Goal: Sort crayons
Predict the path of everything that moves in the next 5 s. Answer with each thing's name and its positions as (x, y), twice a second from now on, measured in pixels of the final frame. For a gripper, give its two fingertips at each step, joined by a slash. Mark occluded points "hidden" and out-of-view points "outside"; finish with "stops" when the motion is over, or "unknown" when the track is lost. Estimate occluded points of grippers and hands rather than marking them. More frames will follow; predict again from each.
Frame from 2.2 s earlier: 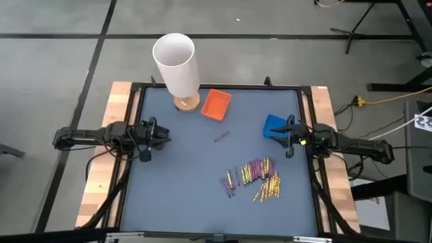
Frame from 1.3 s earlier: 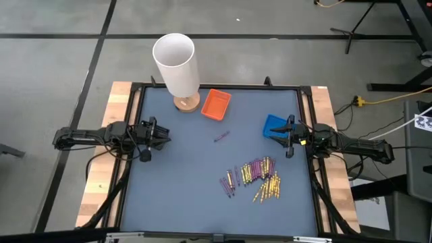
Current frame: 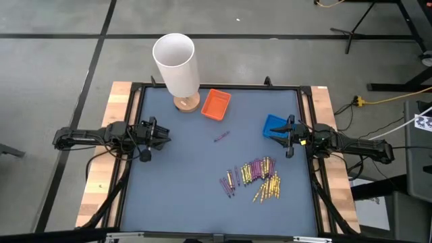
purple crayon: (221, 136) (221, 136) (221, 136) (221, 136) (221, 136) (221, 136) (221, 136) (221, 136) (223, 134) (232, 130) (261, 132)
robot's right gripper: (269, 136)/(270, 130) (275, 130)/(275, 124) (273, 126)/(273, 119) (236, 128)/(237, 122) (220, 137)/(219, 131) (222, 137)/(221, 132) (224, 137)/(224, 133) (224, 136)/(224, 135) (224, 134)/(224, 134) (234, 130)/(234, 130) (266, 133)/(266, 132)

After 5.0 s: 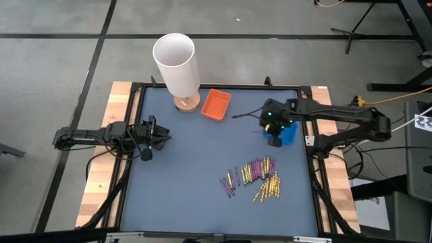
purple crayon: (261, 132) hidden hidden hidden hidden hidden (279, 127) stops
robot's right gripper: (266, 133)/(266, 132) (279, 130)/(279, 129) (279, 132)/(279, 127) (277, 135)/(279, 130) (275, 144)/(279, 141) (278, 161)/(283, 158) (281, 177)/(286, 174) (280, 183)/(285, 180) stops

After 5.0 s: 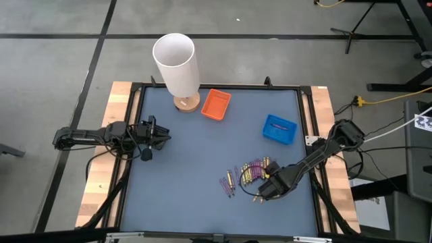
robot's right gripper: (278, 186)/(283, 183) (278, 187)/(283, 183) (278, 187)/(281, 185) (279, 186)/(280, 185) (279, 186)/(280, 185) (272, 186)/(273, 185) (253, 165)/(253, 164) (226, 132)/(227, 131) (219, 99)/(220, 98) (219, 91)/(220, 91) (218, 92)/(220, 90)

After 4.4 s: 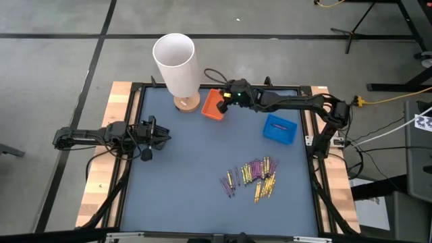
robot's left gripper: (172, 138)/(172, 138) (172, 138)/(172, 138) (171, 138)/(171, 138) (166, 133)/(166, 135) (174, 129)/(173, 133) (212, 142)/(211, 146) (234, 161)/(233, 165) (233, 167)/(232, 170) (232, 174)/(230, 177) (240, 177)/(238, 181) (234, 175)/(231, 178)
robot's right gripper: (220, 92)/(221, 92) (219, 91)/(220, 90) (218, 93)/(221, 90) (229, 99)/(231, 96) (244, 109)/(246, 105) (250, 115)/(252, 111) stops

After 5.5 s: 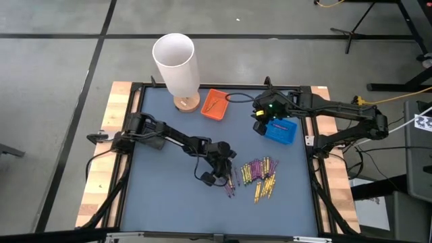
robot's left gripper: (231, 177)/(229, 180) (230, 177)/(228, 179) (228, 177)/(226, 179) (231, 176)/(229, 178) (229, 176)/(228, 178) (228, 176)/(227, 178) (228, 177)/(227, 177) (227, 177)/(227, 177) (216, 171)/(216, 171) (188, 156)/(187, 156) (171, 145)/(171, 145)

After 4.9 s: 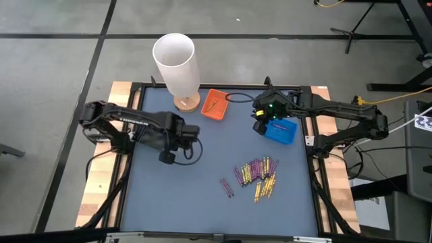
robot's left gripper: (174, 147)/(174, 147) (158, 138)/(158, 139) (149, 135)/(149, 136) (150, 130)/(150, 133) (150, 129)/(149, 133) (150, 130)/(151, 134) (151, 130)/(151, 134) (152, 129)/(152, 134) (153, 129)/(154, 134) stops
robot's right gripper: (252, 116)/(253, 112) (252, 116)/(253, 112) (252, 116)/(253, 112) (251, 115)/(253, 112) (251, 121)/(252, 118) (262, 150)/(262, 146) (273, 158)/(273, 154) (281, 165)/(280, 161) (277, 168)/(275, 164) stops

